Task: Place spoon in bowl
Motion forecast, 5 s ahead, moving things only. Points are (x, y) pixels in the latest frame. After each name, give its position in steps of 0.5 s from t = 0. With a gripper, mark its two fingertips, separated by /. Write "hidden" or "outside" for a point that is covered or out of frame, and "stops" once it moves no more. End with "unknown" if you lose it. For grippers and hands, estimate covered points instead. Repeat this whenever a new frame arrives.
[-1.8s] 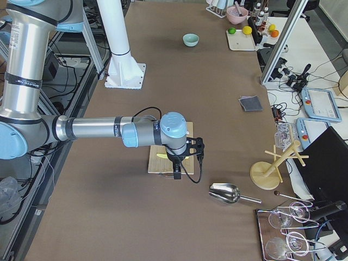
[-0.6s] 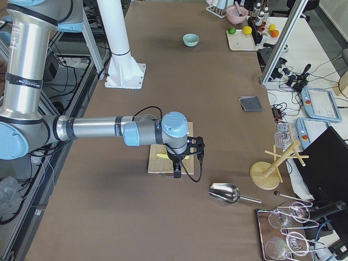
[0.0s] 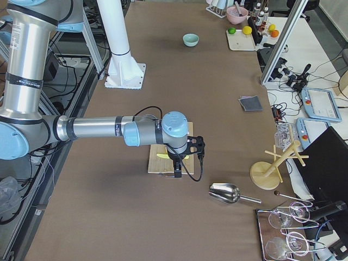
mint green bowl: (191, 40) (191, 40) (191, 40) (191, 40) (191, 40) (191, 40) (191, 40) (191, 40) (190, 43) (186, 55) (182, 68)
left gripper: (178, 178)/(178, 172) (178, 177)/(178, 172) (179, 176)/(179, 170) (180, 170)/(180, 165) (181, 165)/(181, 160) (182, 160)/(182, 155) (182, 158)/(182, 153) (182, 157)/(182, 152) (181, 154)/(181, 149) (177, 149)/(178, 144) (174, 143)/(174, 139)
right gripper: outside outside outside outside (193, 17)/(193, 15) (192, 30)/(192, 28) (192, 36)/(192, 33) (193, 37)/(193, 34) (193, 39)/(193, 37) (188, 51)/(188, 49) (183, 63)/(183, 61)

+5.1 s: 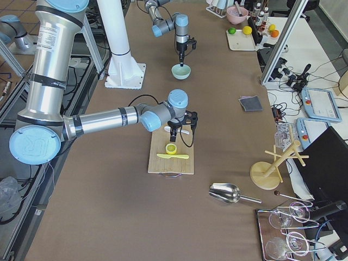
white spoon: (175, 130) (175, 130) (175, 130) (175, 130) (175, 128) (176, 109) (178, 89) (179, 72) (183, 77) stops
left gripper: (173, 142)/(173, 138) (178, 141)/(179, 136) (182, 139)/(183, 135) (182, 136)/(183, 133) (183, 132)/(183, 129) (183, 113)/(183, 110) (183, 93)/(183, 91) (184, 75)/(184, 72) (186, 77)/(187, 74) (189, 98)/(189, 94) (191, 120)/(191, 116)
right gripper: (182, 66)/(182, 65) (181, 69)/(181, 68) (180, 71)/(180, 70) (180, 72)/(180, 70) (180, 70)/(180, 68) (184, 55)/(184, 53) (187, 41)/(187, 38) (190, 27)/(190, 24) (190, 27)/(190, 24) outside outside

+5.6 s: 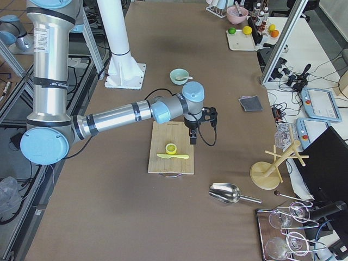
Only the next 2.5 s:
left gripper: (194, 145)/(193, 140) (190, 157)/(190, 152) (186, 169)/(186, 164) (183, 179)/(183, 174) stops

